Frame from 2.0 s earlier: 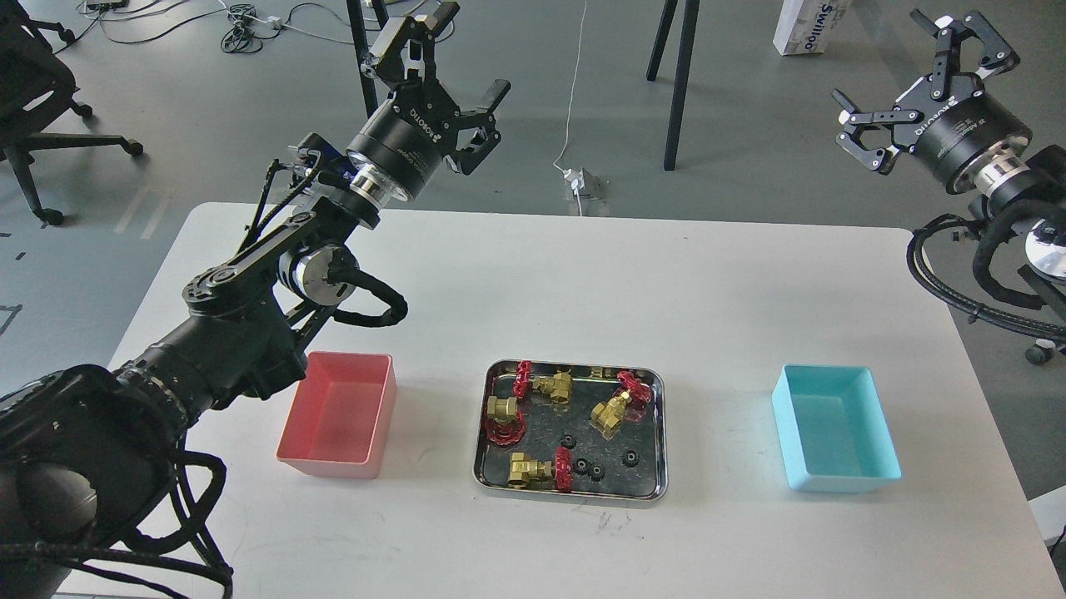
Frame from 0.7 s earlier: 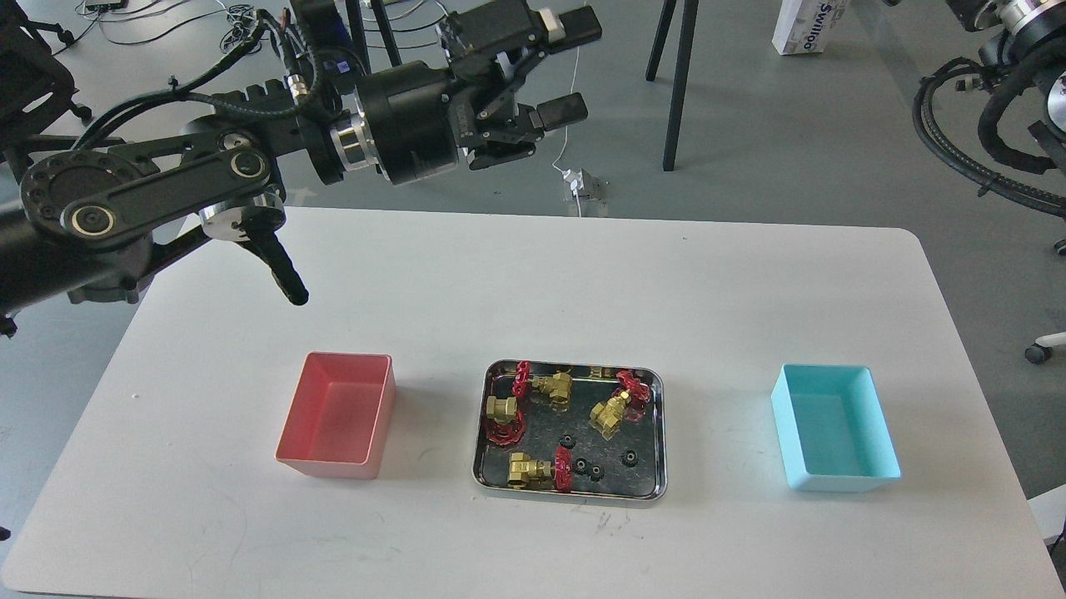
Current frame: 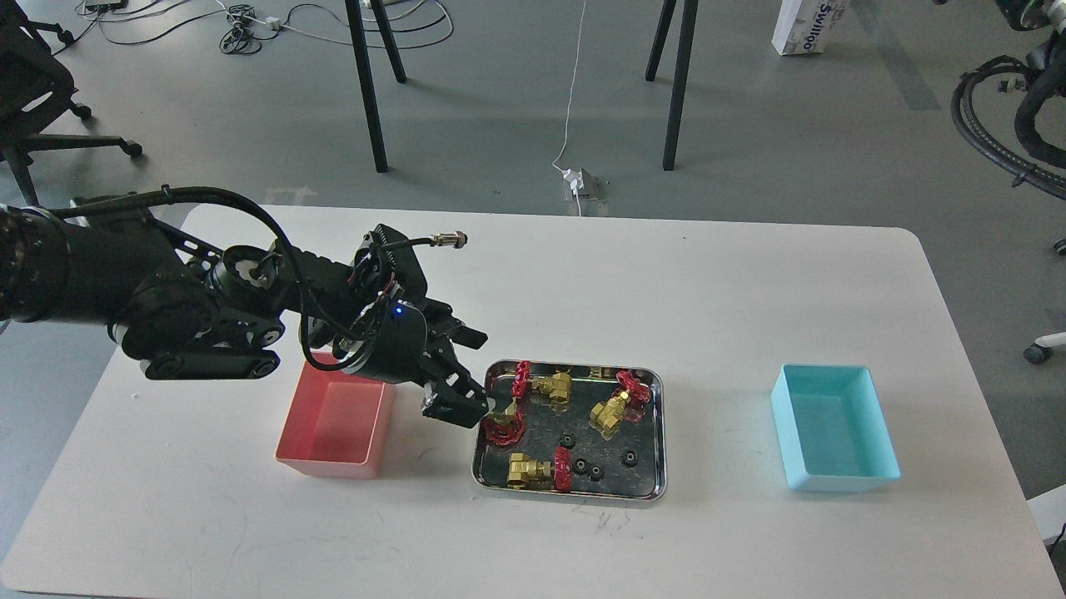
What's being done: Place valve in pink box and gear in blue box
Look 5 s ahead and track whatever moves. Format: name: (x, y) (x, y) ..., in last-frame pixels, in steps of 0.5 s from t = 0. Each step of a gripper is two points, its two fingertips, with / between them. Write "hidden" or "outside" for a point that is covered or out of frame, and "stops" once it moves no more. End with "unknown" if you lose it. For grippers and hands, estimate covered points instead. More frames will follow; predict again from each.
brass valve with red handwheel: (503, 419) (503, 419) (503, 419) (503, 419) (503, 419) (504, 419) (504, 418) (505, 416) (492, 382) (407, 358) (346, 367)
robot's left gripper: (494, 404)/(469, 348) (474, 438)/(452, 388) (482, 444)/(462, 400) (509, 432)/(490, 393) (507, 429)/(491, 395) (508, 431)/(494, 400) (504, 427)/(494, 404) (503, 421)/(496, 407) (488, 387)/(480, 375) (406, 326)/(397, 314) (336, 371)/(327, 359)

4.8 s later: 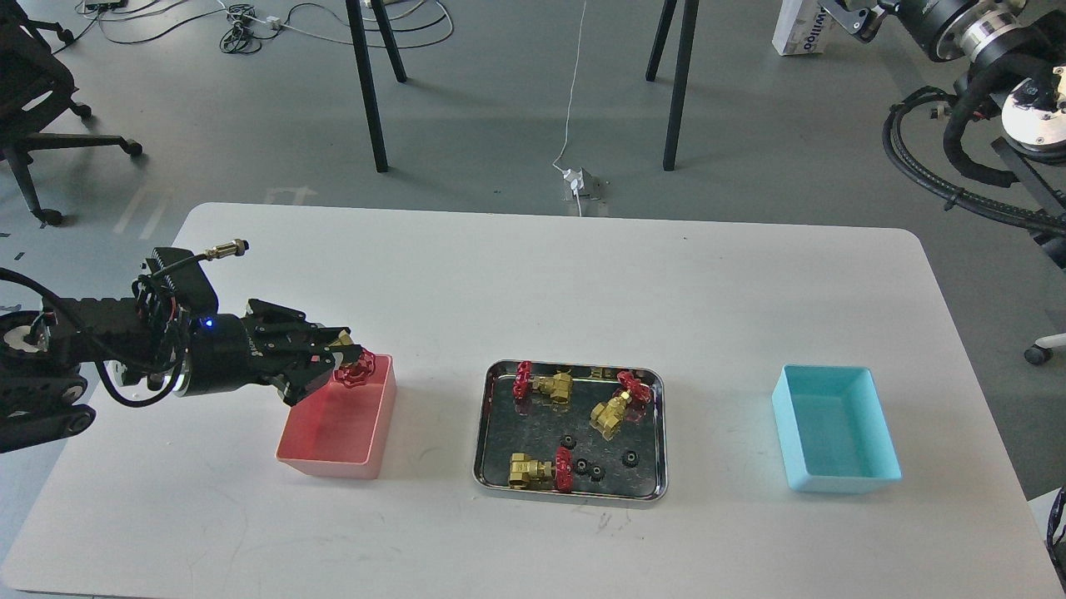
brass valve with red handwheel: (348, 359) (340, 385) (346, 403) (355, 409) stops
robot's left gripper: (345, 363)/(336, 350) (321, 392)/(312, 380) (349, 408)/(338, 392) (352, 425)/(332, 396) (361, 401)/(332, 366) (388, 146)/(383, 198) outside/(491, 87) (460, 51)/(535, 130) (468, 64)/(544, 143) (464, 85)/(538, 160) (464, 89)/(539, 164)
robot's right gripper: outside outside outside outside outside (779, 31)/(752, 116) (657, 385)/(719, 385) (639, 441)/(662, 431) (617, 445)/(640, 435) (603, 454)/(629, 442) (610, 456)/(637, 444)

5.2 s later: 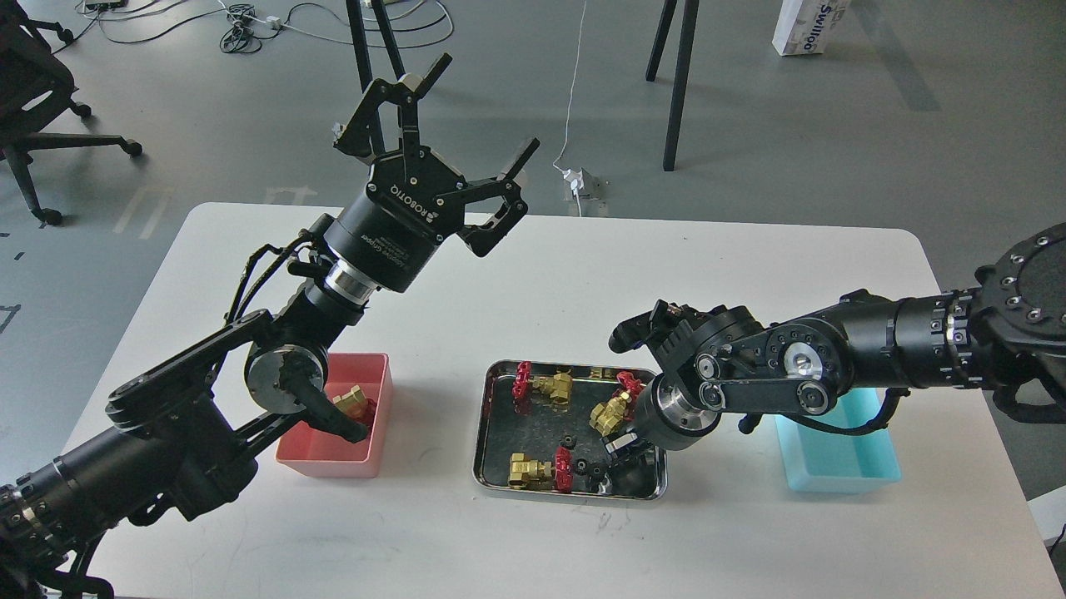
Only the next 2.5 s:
small black gear: (630, 458) (625, 459) (619, 462) (636, 371) (838, 373) (839, 399)
robot's left gripper: (464, 90)/(539, 165) (464, 95)/(538, 170) (462, 100)/(536, 174) (473, 101)/(547, 176) (503, 115)/(573, 189) (517, 122)/(586, 196)
robot's right gripper: (611, 459)/(638, 447) (608, 466)/(631, 455) (618, 464)/(624, 461) (628, 384)/(634, 382) (847, 361)/(853, 362) (821, 378)/(885, 399)

